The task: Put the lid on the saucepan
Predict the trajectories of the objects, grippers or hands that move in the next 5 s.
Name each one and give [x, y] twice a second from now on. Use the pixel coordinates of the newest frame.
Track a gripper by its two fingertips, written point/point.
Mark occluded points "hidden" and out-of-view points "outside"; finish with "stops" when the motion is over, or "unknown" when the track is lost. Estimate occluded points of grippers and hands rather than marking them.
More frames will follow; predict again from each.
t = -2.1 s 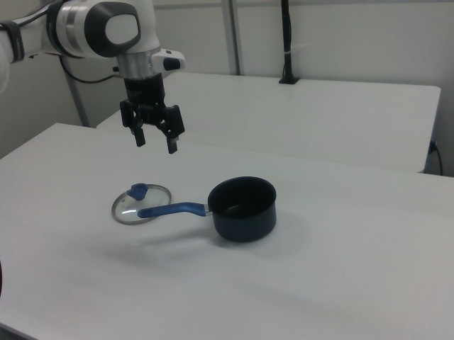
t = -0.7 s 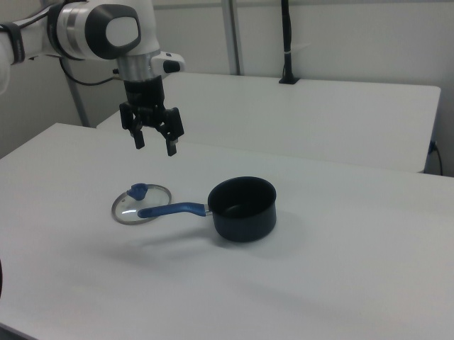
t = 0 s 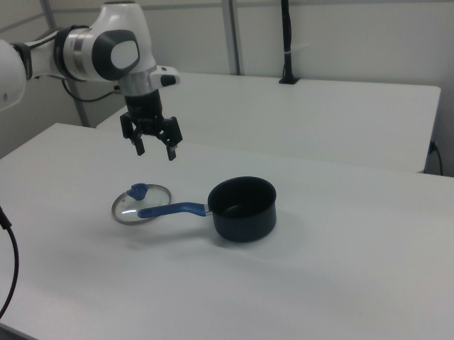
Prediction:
glass lid with blue knob: [141, 203] [141, 203] [141, 203] [141, 203] [141, 203] [141, 203] [141, 198] [143, 189] [145, 180] [167, 173] [190, 165]
gripper: [172, 159]/[143, 155] [158, 172]/[130, 170] [151, 180]/[124, 179] [150, 185]/[123, 185] [148, 192]/[122, 192] [147, 193]/[125, 192] [147, 194]/[130, 193] [152, 187]/[135, 186] [150, 172]/[133, 171] [163, 156]/[146, 154] [195, 157]/[178, 154]

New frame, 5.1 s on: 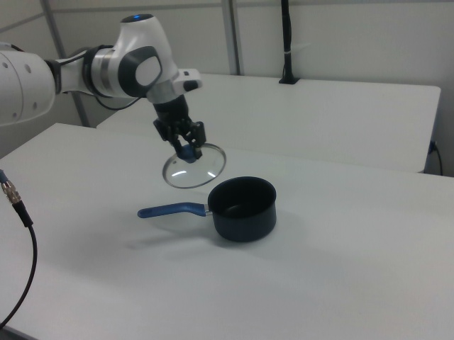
glass lid with blue knob: [194, 164] [213, 175] [233, 185] [244, 191] [244, 191] [242, 193] [241, 194] [240, 195] [238, 196] [237, 198] [235, 199]
gripper: [200, 158]/[183, 154] [222, 164]/[205, 160] [241, 180]/[224, 175] [250, 184]/[233, 179] [249, 184]/[232, 179] [248, 186]/[231, 181] [246, 188]/[229, 183] [246, 189]/[229, 183] [245, 190]/[228, 184] [242, 192]/[225, 185] [240, 193]/[223, 186]

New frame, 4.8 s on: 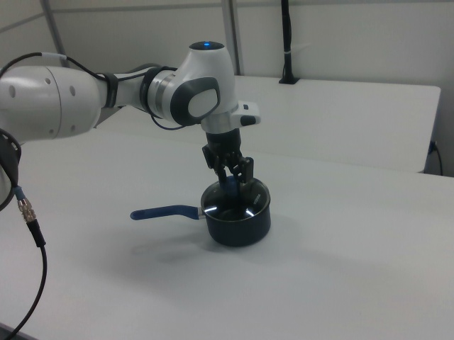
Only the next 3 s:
gripper: [242, 192]/[225, 185] [238, 194]/[221, 187] [236, 196]/[219, 189] [235, 197]/[218, 190] [238, 205]/[216, 197] [240, 200]/[213, 190] [210, 176]/[181, 168]

